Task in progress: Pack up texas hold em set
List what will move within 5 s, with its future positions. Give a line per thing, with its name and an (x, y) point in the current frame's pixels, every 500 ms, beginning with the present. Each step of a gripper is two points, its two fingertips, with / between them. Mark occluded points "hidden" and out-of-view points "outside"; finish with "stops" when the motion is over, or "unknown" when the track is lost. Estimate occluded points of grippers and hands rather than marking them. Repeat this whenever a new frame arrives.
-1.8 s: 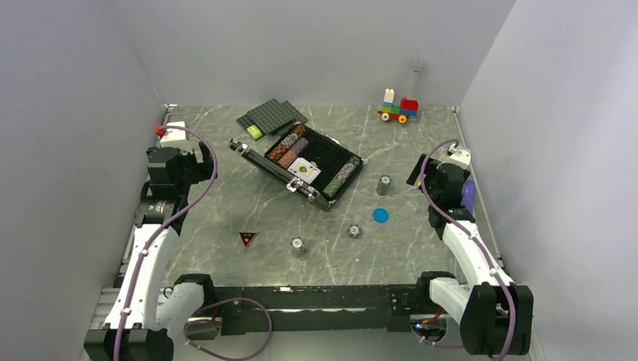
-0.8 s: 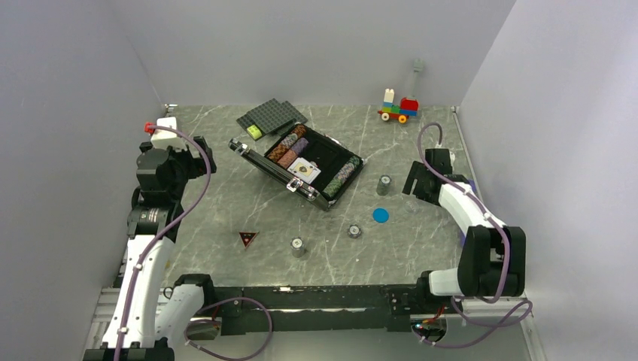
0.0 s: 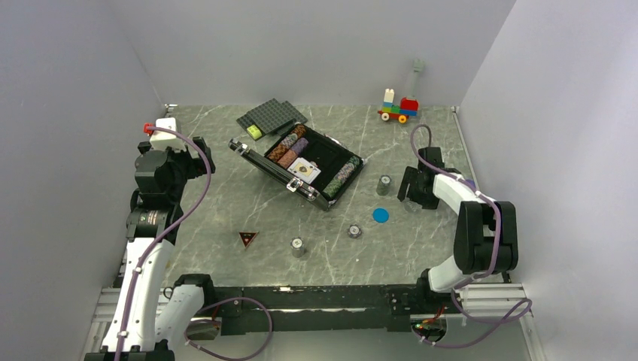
clear round dealer button: (412, 205) (412, 205) (412, 206) (412, 193) (391, 162) (353, 152) (328, 152) (319, 152) stops
robot's right gripper: (403, 199)/(423, 206) (402, 206)/(421, 212) (406, 207)/(419, 211) (406, 196)/(419, 200) (390, 159)/(403, 162) (344, 150)/(356, 150) (316, 158)/(327, 154) (316, 153)/(326, 149) (310, 152)/(330, 144) (337, 128)/(361, 125) (412, 162)/(433, 168)

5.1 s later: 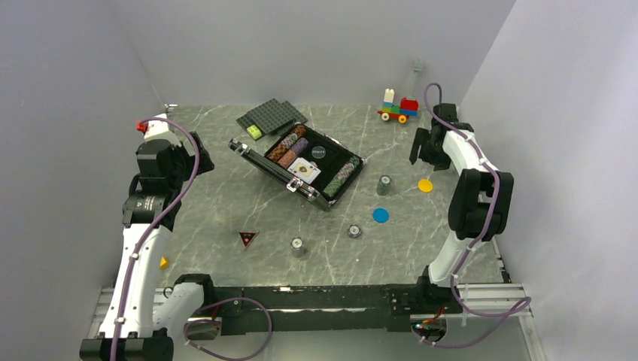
yellow round button: (426, 185) (426, 185) (426, 185) (426, 185) (424, 185) (426, 184) (426, 181) (426, 180) (426, 180) (419, 177) (388, 149)
robot's right gripper: (414, 163)/(434, 169) (416, 175)/(436, 181) (416, 182)/(435, 188) (415, 187)/(432, 192) (417, 187)/(430, 191) (421, 187)/(429, 189) (419, 182)/(437, 187) (418, 179)/(436, 184) (419, 180)/(432, 183) (415, 179)/(428, 182) (377, 144)/(390, 146)

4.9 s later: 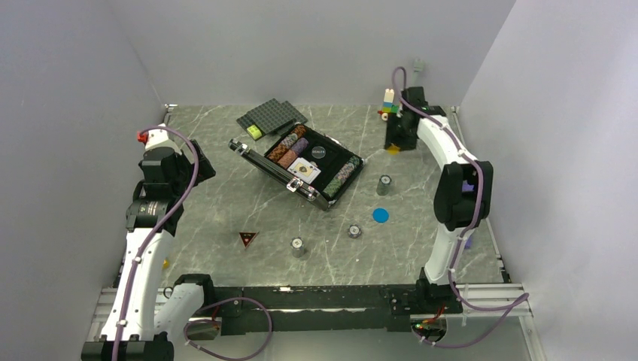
yellow round button: (393, 149) (342, 149) (329, 152) stops
robot's left gripper: (177, 173)/(207, 161) (179, 176)/(209, 164) (178, 177)/(208, 165) (179, 179)/(209, 167) (179, 180)/(209, 168) (177, 180)/(208, 169) (184, 175)/(216, 170) (194, 177)/(224, 176) stops
robot's right gripper: (386, 148)/(399, 150) (330, 150)/(342, 148) (321, 151)/(332, 148) (319, 156)/(334, 153) (318, 154)/(334, 150) (339, 141)/(359, 138) (364, 189)/(385, 188) (375, 207)/(397, 207) (373, 210)/(394, 210) (371, 211)/(391, 211) (372, 216)/(390, 215)

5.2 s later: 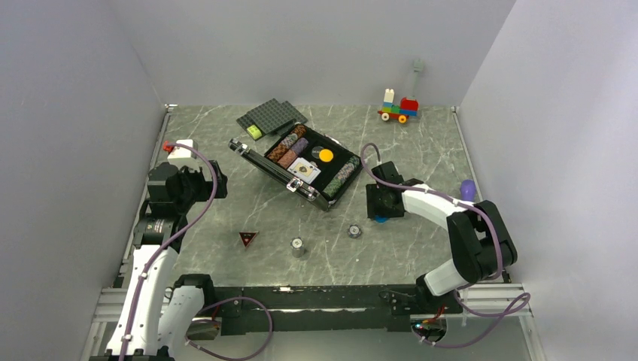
blue round button: (380, 214) (379, 215) (363, 176) (338, 146) (328, 150) stops
robot's left gripper: (195, 178)/(225, 177) (195, 178)/(226, 177) (195, 178)/(225, 177) (195, 178)/(225, 177) (195, 178)/(225, 177) (196, 178)/(226, 177) (196, 178)/(226, 177) (196, 177)/(226, 177) (205, 182)/(234, 183) (228, 223)/(255, 219) (234, 233)/(260, 228)
robot's right gripper: (372, 215)/(389, 215) (372, 215)/(387, 214) (355, 174)/(369, 173) (330, 147)/(342, 146) (323, 151)/(335, 149) (320, 154)/(333, 151) (317, 155)/(333, 151) (320, 133)/(338, 128) (323, 126)/(343, 120) (348, 154)/(370, 148) (353, 168)/(375, 162)

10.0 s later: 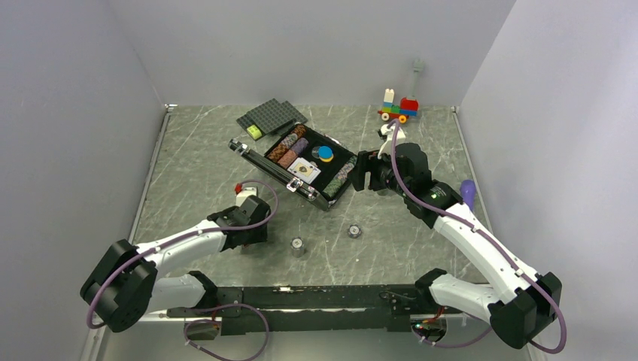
black and red triangular marker: hidden hidden hidden hidden hidden hidden (319, 240) (353, 216) (351, 187) (329, 163) (318, 152)
robot's left gripper: (243, 236)/(262, 235) (250, 227)/(267, 229) (273, 220)/(289, 229) (292, 232)/(304, 248) (308, 237)/(317, 255) (312, 236)/(321, 255) (310, 230)/(324, 258) (272, 205)/(294, 225) (231, 191)/(259, 201) (220, 191)/(250, 199) (215, 190)/(246, 198)
robot's right gripper: (349, 173)/(371, 169) (352, 178)/(373, 173) (342, 212)/(356, 212) (329, 220)/(339, 222) (316, 233)/(325, 233) (310, 240)/(315, 240) (312, 238)/(313, 238) (353, 209)/(354, 209) (356, 162)/(357, 162) (324, 153)/(325, 153) (316, 148)/(317, 149)

